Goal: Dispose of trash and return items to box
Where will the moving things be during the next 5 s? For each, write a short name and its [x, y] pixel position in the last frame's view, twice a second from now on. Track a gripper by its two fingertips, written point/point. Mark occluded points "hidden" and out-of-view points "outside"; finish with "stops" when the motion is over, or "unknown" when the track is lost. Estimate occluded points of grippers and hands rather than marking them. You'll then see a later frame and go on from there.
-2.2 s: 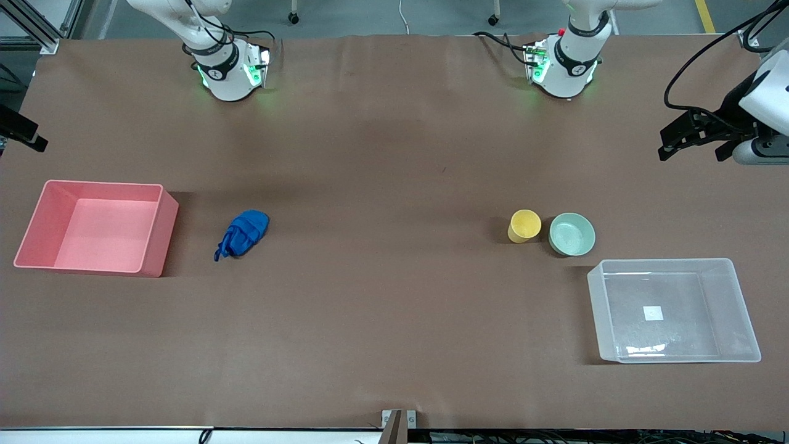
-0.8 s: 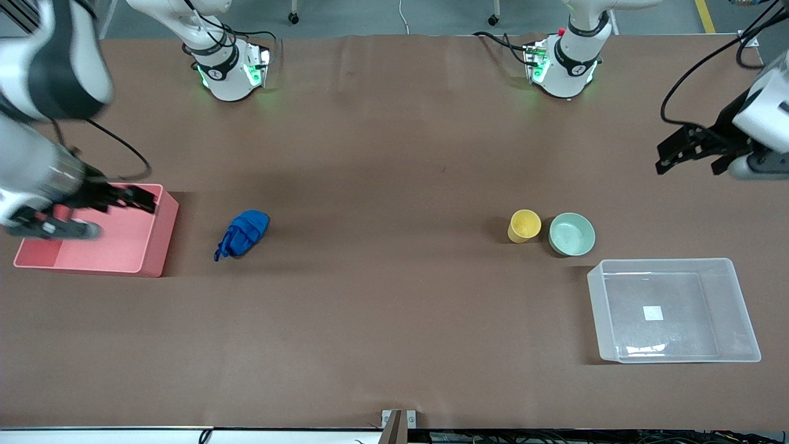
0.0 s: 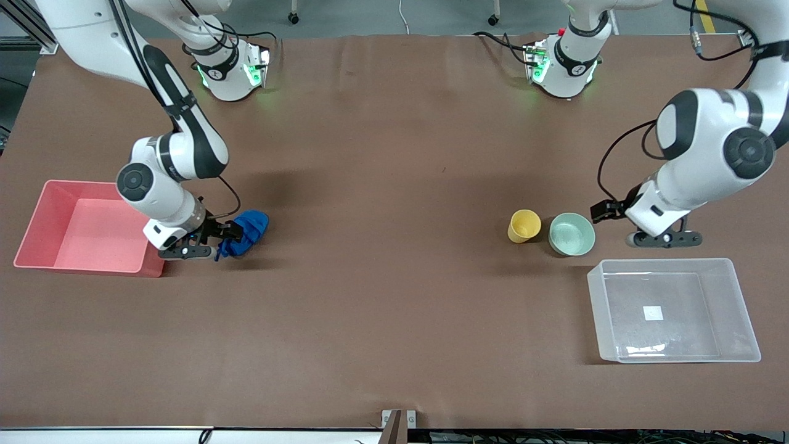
crumpled blue cloth: [243, 234] [243, 234] [242, 234] [174, 218] [68, 207] [90, 218] [119, 231] stops
green bowl: [572, 234] [572, 234] [572, 234] [569, 238] [568, 239] [601, 251] [636, 264] [647, 291] [647, 311] [636, 316] [636, 317]
robot's left gripper: [595, 220]/[632, 220] [583, 237]/[615, 236] [578, 242]/[602, 241] [581, 242]/[584, 242] [582, 243]/[585, 243] [601, 242]/[602, 243] [654, 266]/[656, 266] [663, 311]/[664, 311] [667, 317]/[669, 318] [656, 318]/[661, 319] [666, 314]/[695, 319]
robot's right gripper: [206, 241]/[237, 240] [225, 241]/[248, 239] [232, 241]/[239, 241] [164, 228]/[172, 228] [54, 216]/[61, 215] [97, 233]/[105, 232] [90, 231]/[121, 227] [44, 205]/[82, 207] [33, 173]/[76, 180] outside/[37, 150] outside/[44, 157]

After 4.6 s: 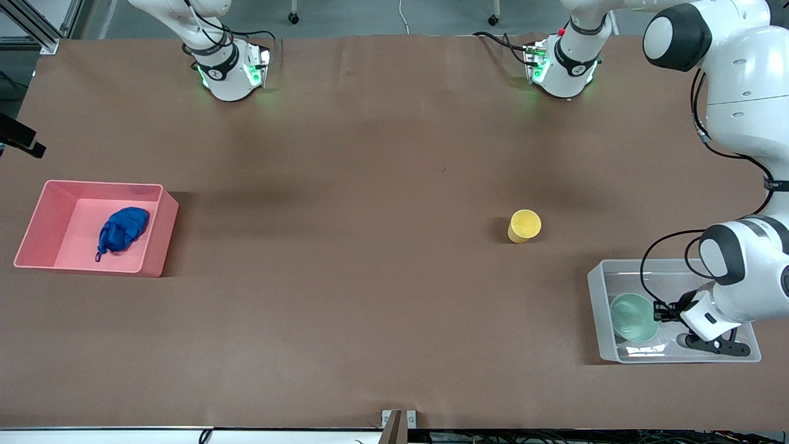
yellow cup: [524, 226] [524, 226] [524, 226] [524, 226] [524, 226] [522, 226] [520, 228] [553, 243] [606, 266] [659, 294] [661, 305]
robot's left gripper: [656, 318]/[662, 319] [669, 311]/[699, 316] [652, 267]/[684, 274] [581, 231]/[610, 236] [533, 224]/[559, 228] [515, 223]/[537, 227] [525, 232]/[529, 232] [556, 248]/[558, 248] [622, 271]/[623, 271] [674, 301]/[676, 301] [672, 310]/[673, 311]

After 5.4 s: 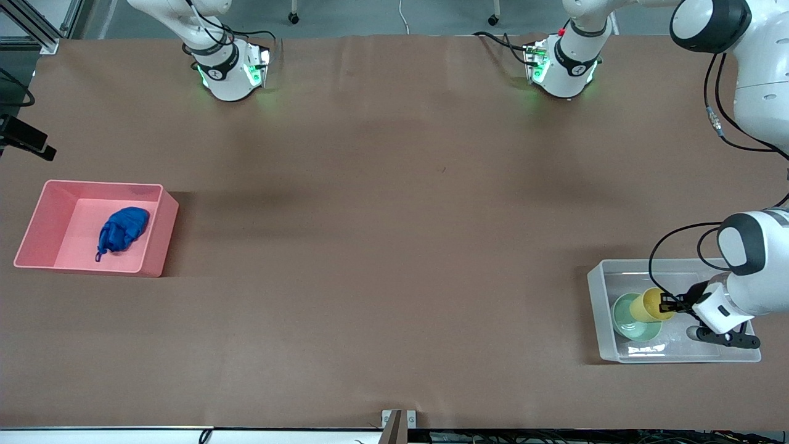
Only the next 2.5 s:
robot's left gripper: [662, 309]/[664, 310] [655, 310]/[659, 310] [661, 312]/[693, 317] [684, 268]/[734, 277] [692, 203]/[749, 212] [691, 160]/[749, 168]

